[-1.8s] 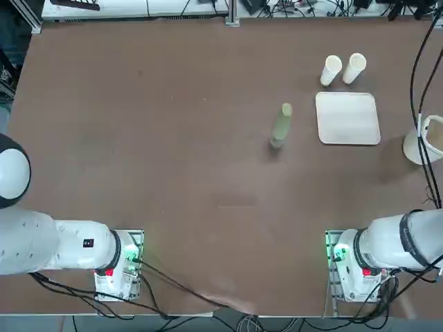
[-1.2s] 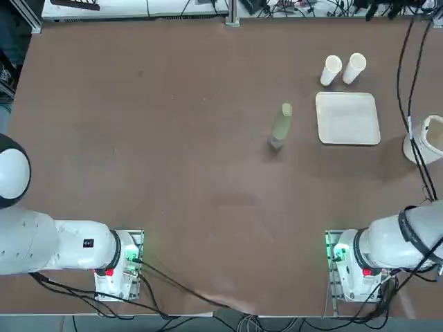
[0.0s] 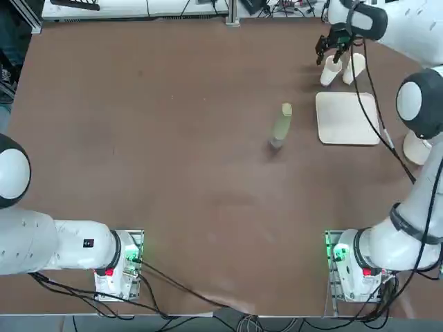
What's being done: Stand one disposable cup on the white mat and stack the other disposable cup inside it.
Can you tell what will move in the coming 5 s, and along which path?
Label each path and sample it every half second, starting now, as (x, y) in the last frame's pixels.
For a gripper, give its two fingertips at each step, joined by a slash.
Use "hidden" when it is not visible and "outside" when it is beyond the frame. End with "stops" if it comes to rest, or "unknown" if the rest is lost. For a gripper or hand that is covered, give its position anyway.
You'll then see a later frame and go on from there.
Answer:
white disposable cup: (331, 71) (331, 71) (332, 71) (334, 75) (342, 87) (350, 100) (351, 103) stops
right gripper: (318, 64)/(335, 63) (318, 71)/(332, 70) (322, 72)/(331, 70) (327, 76)/(332, 73) (335, 88)/(340, 85) (343, 100)/(348, 97) (344, 104)/(350, 102) (341, 106)/(351, 105) (339, 98)/(356, 97) (345, 73)/(364, 71) (347, 56)/(365, 55)

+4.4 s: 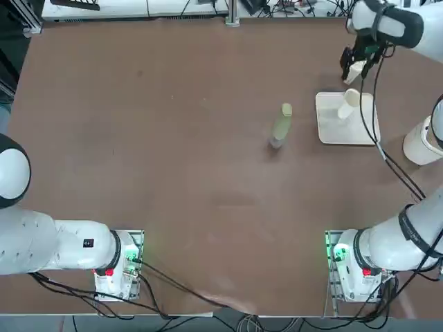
white disposable cup: (354, 68) (354, 68) (354, 68) (355, 69) (355, 69) (360, 65) (367, 62) (368, 71) (366, 83) (362, 91) (354, 97)
right gripper: (344, 79)/(363, 77) (347, 55)/(366, 53) (345, 61)/(362, 60) (343, 67)/(358, 65) (346, 68)/(353, 66) (351, 63)/(356, 60) (358, 59)/(363, 55) (359, 67)/(364, 63) (356, 79)/(362, 75) (352, 86)/(358, 83) (349, 84)/(360, 83)

